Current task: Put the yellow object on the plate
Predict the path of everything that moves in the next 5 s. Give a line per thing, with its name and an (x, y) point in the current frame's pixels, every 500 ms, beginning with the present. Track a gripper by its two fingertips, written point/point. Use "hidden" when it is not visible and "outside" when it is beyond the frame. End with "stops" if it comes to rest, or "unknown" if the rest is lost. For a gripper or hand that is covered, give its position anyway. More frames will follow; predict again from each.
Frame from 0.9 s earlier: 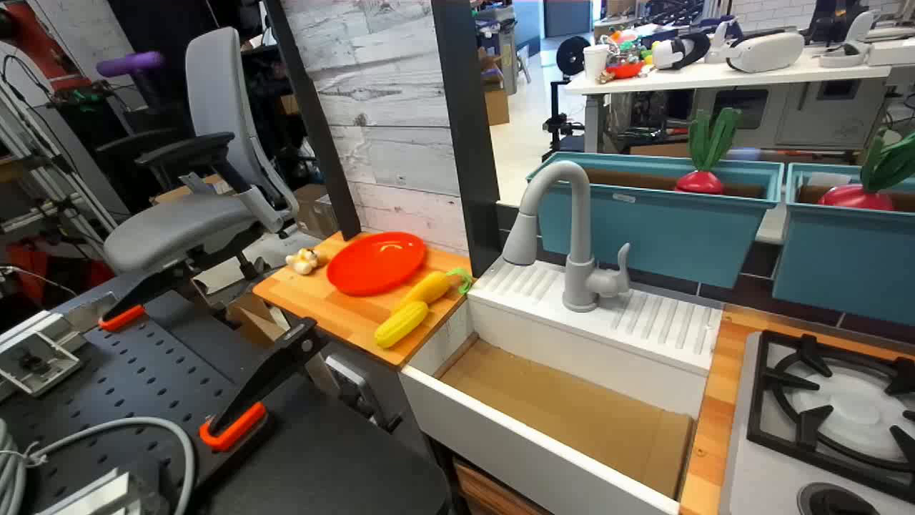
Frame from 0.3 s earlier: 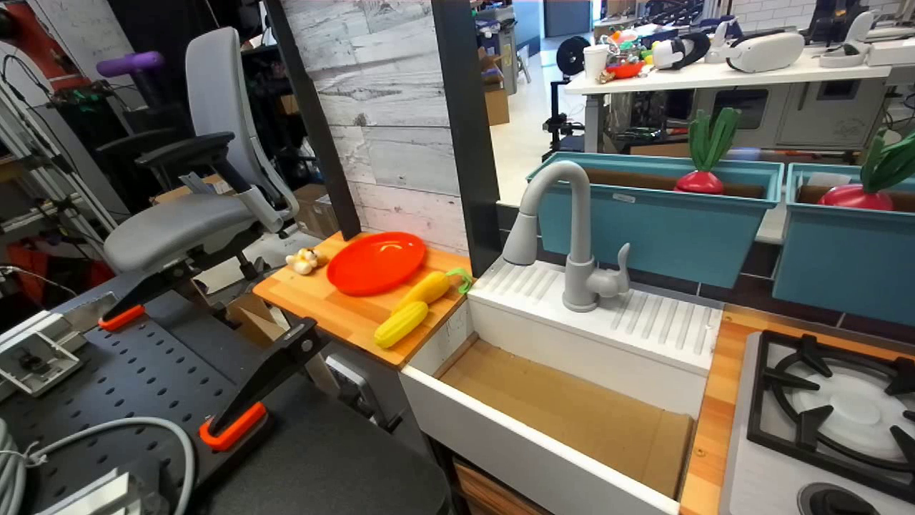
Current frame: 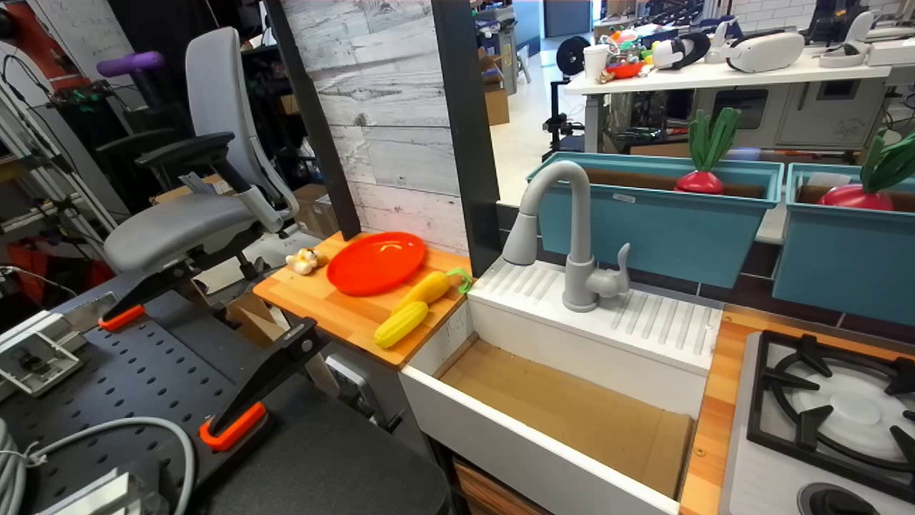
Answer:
yellow toy corn cob: (402, 323) (402, 323) (402, 323) (402, 323) (402, 323) (402, 323) (406, 322) (402, 289) (392, 262) (381, 259) (370, 257)
gripper: outside (228, 14)/(199, 3) (336, 183)/(299, 159) (364, 285)/(328, 255) (394, 323)/(359, 291) (403, 352)/(369, 318) (403, 353)/(386, 337) (405, 321)/(392, 309) (367, 262)/(354, 253) (347, 255)/(334, 248) (357, 264)/(345, 257)

